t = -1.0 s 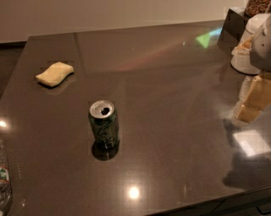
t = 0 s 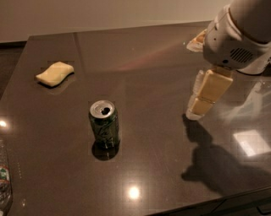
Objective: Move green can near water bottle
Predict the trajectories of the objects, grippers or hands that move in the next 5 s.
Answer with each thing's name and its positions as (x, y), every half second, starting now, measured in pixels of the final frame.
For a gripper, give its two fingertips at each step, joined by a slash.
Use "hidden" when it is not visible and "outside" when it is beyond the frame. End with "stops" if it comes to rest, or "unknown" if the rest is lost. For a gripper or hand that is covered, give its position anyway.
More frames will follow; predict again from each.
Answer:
green soda can: (105, 125) (105, 125) (105, 125) (105, 125) (105, 125) (105, 125) (105, 125) (98, 121) (81, 119) (48, 126) (26, 132)
robot gripper with tan fingers: (192, 117)/(188, 47) (163, 126)/(158, 55) (133, 136)/(128, 64) (111, 145)/(104, 72) (101, 154)/(94, 82) (101, 150)/(95, 85) (103, 143)/(96, 92) (96, 131)/(93, 104) (78, 130)/(77, 105) (45, 139)/(46, 112) (23, 147)/(25, 119)

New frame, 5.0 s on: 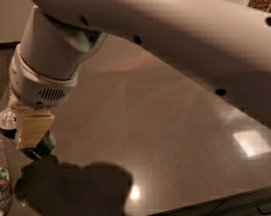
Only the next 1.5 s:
green soda can: (26, 132) (26, 141) (26, 147) (30, 152)
robot gripper with tan fingers: (23, 147)/(25, 119) (23, 156)/(24, 127) (23, 163)/(24, 134) (31, 185)/(25, 119)

